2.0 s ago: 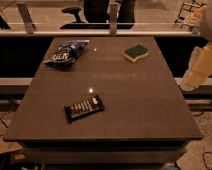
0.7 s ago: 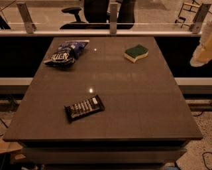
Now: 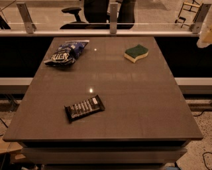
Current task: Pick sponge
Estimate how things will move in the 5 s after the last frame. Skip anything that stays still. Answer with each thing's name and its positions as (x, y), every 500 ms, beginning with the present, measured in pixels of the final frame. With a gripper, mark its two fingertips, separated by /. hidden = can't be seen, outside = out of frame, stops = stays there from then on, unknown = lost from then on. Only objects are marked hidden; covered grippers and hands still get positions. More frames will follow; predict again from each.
robot gripper: (201, 45)/(202, 0) (203, 34)/(201, 0) (197, 30)/(191, 0) (188, 29)/(177, 0) (184, 27)/(171, 0) (183, 29)/(169, 0) (181, 33)/(165, 0) (178, 39)/(161, 3) (173, 43)/(154, 7) (168, 45)/(147, 11) (164, 48)/(142, 16)

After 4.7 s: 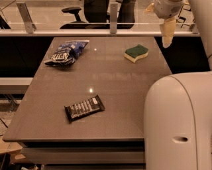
robot gripper: (166, 45)/(145, 12) (162, 49)/(140, 18) (160, 52)/(137, 23) (159, 54)/(134, 28) (156, 57)/(131, 32) (154, 60)/(129, 35) (153, 61)/(127, 38) (152, 63)/(126, 41) (151, 65)/(125, 43) (150, 67)/(125, 48) (149, 67)/(125, 50)

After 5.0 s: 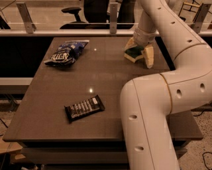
green and yellow sponge: (136, 53) (137, 54) (139, 56) (141, 57) stops
robot gripper: (149, 67)/(125, 50) (147, 65)/(128, 51) (145, 64)/(131, 52) (145, 63)/(133, 53) stops

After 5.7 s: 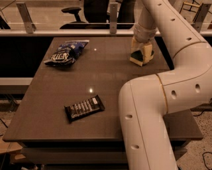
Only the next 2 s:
green and yellow sponge: (142, 56) (140, 50) (141, 44) (143, 41) (143, 39)
robot gripper: (145, 62)/(134, 52) (143, 55)/(132, 45) (144, 49)/(133, 40) (146, 47)/(134, 36) (147, 45)/(134, 34)

